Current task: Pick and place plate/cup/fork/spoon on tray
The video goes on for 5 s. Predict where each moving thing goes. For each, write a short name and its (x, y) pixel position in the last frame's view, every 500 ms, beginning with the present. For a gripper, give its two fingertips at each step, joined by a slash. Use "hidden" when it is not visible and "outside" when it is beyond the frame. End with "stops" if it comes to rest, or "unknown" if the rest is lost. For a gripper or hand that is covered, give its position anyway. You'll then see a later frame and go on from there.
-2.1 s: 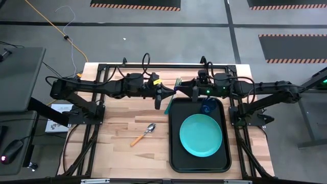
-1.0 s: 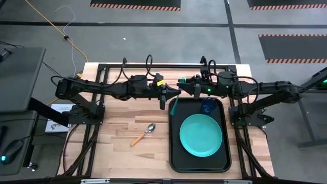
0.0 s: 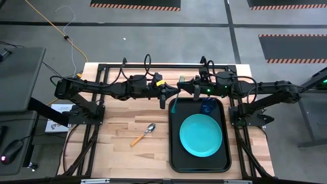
iridescent metal fork: (178, 94) (188, 95) (194, 87) (192, 85) (184, 86) (179, 88) (179, 90) (176, 90) (175, 88) stops
robot's left gripper: (180, 89)/(180, 89) (181, 88)/(181, 93) (172, 76)/(175, 87) (168, 74)/(171, 85) (164, 80)/(167, 93) (170, 89)/(172, 101) (172, 98)/(173, 110) (169, 92)/(172, 104) (168, 96)/(172, 104) (170, 94)/(172, 97) (170, 93)/(171, 94)
robot's right gripper: (177, 85)/(178, 84) (187, 87)/(187, 87) (196, 80)/(196, 80) (195, 73)/(195, 73) (185, 77)/(185, 77) (181, 79)/(181, 79) (181, 81)/(181, 81) (176, 84)/(176, 84) (175, 80)/(175, 80) (173, 80)/(173, 80) (172, 83)/(172, 83)

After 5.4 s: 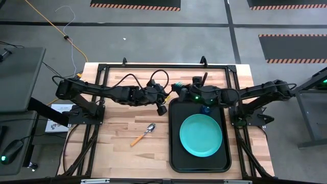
iridescent metal fork: (173, 91) (167, 105) (160, 119) (166, 117) (169, 116) (170, 116) (178, 121) (197, 152) (211, 160) (217, 159) (214, 156)
robot's left gripper: (169, 95)/(169, 96) (164, 112)/(164, 112) (157, 126)/(157, 126) (165, 125)/(165, 125) (168, 123)/(168, 123) (168, 123)/(168, 123) (174, 108)/(174, 109) (177, 93)/(175, 96) (177, 96)/(175, 99) stops
robot's right gripper: (172, 85)/(173, 84) (185, 90)/(187, 86) (181, 113)/(181, 105) (182, 110)/(183, 101) (182, 109)/(182, 102) (182, 106)/(182, 106) (191, 112)/(191, 112) (211, 140)/(211, 140) (235, 163)/(235, 163) (230, 154)/(230, 154) (231, 158)/(231, 158)

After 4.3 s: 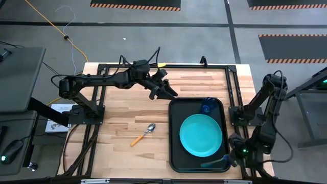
iridescent metal fork: (217, 161) (217, 155) (211, 158) (205, 161) (217, 154) (220, 151) (209, 154) (205, 155) stops
black tray: (200, 135) (200, 135) (195, 136) (191, 138) (198, 132) (202, 129) stops
turquoise plate: (201, 135) (201, 135) (197, 137) (193, 138) (200, 132) (204, 129) stops
robot's right gripper: (232, 158)/(232, 158) (230, 153)/(230, 153) (225, 159)/(225, 159) (216, 161)/(216, 161) (233, 151)/(233, 151) (234, 149)/(234, 149) (221, 156)/(221, 156) (220, 157)/(220, 157) (220, 156)/(222, 155) (220, 154)/(224, 152) (214, 145)/(217, 143)

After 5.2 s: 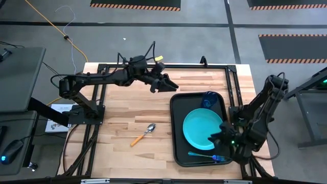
orange-handled spoon: (143, 135) (143, 135) (143, 135) (143, 135) (143, 135) hidden (152, 120) (170, 118) (175, 117) (179, 117) (183, 118)
robot's left gripper: (178, 88)/(177, 90) (176, 91)/(173, 93) (146, 115)/(148, 122) (136, 133)/(140, 138) (139, 133)/(143, 138) (140, 132)/(141, 133) (148, 119)/(148, 120) (166, 114)/(166, 116) (170, 114)/(170, 115) stops
robot's right gripper: (208, 139)/(211, 137) (206, 128)/(207, 125) (204, 124)/(206, 122) (204, 126)/(206, 123) (204, 126)/(206, 124) (204, 127)/(206, 124) (195, 128)/(197, 128) (187, 118)/(191, 118) (182, 115)/(187, 116) (182, 114)/(186, 115) (185, 116)/(185, 116)

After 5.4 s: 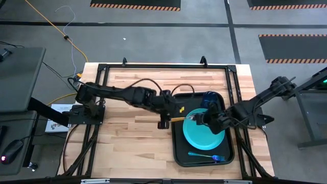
iridescent metal fork: (206, 156) (206, 156) (206, 156) (206, 156) (206, 156) (206, 156) (206, 156) (206, 156) (206, 156) (202, 153) (193, 145)
orange-handled spoon: (186, 118) (199, 143) (206, 164) (206, 161) (209, 153) (214, 151) (208, 141) (203, 123) (201, 112) (201, 113) (201, 120)
black tray: (202, 129) (202, 129) (202, 129) (202, 129) (202, 129) (202, 129) (202, 129) (202, 129) (202, 129) (198, 126) (190, 118)
turquoise plate: (204, 129) (204, 129) (204, 129) (204, 129) (204, 129) (204, 129) (204, 129) (204, 129) (204, 129) (200, 126) (192, 118)
blue translucent cup: (209, 100) (209, 100) (209, 100) (209, 100) (209, 100) (209, 100) (209, 100) (209, 100) (209, 100) (206, 97) (199, 91)
robot's left gripper: (174, 109)/(174, 116) (182, 106)/(182, 113) (195, 101)/(194, 109) (188, 108)/(187, 113) (182, 97)/(181, 102) (182, 100)/(182, 105) (173, 110)/(173, 117) (173, 108)/(171, 114) (179, 115)/(179, 115) (171, 109)/(171, 109) (166, 101)/(166, 101)
robot's right gripper: (195, 117)/(195, 117) (209, 135)/(209, 135) (219, 158)/(219, 158) (214, 159)/(214, 159) (219, 147)/(219, 147) (226, 146)/(226, 146) (222, 140)/(222, 140) (217, 115)/(217, 115) (218, 110)/(218, 110) (217, 109)/(217, 109) (217, 114)/(217, 114)

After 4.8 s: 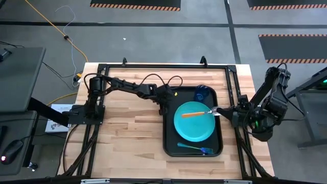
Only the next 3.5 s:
iridescent metal fork: (195, 148) (190, 140) stops
orange-handled spoon: (200, 113) (202, 131) (204, 139) (203, 149) (193, 140) (192, 140) stops
black tray: (192, 121) (188, 114) stops
turquoise plate: (194, 121) (190, 114) stops
blue translucent cup: (201, 94) (197, 87) stops
robot's left gripper: (168, 104)/(168, 104) (165, 94)/(165, 94) (171, 84)/(171, 84) (177, 88)/(177, 88) (169, 90)/(169, 90) (162, 85)/(162, 85) stops
robot's right gripper: (217, 110)/(217, 110) (216, 125)/(216, 125) (218, 133)/(218, 133) (216, 144)/(216, 144) (207, 138)/(207, 138) (201, 139)/(201, 139) stops

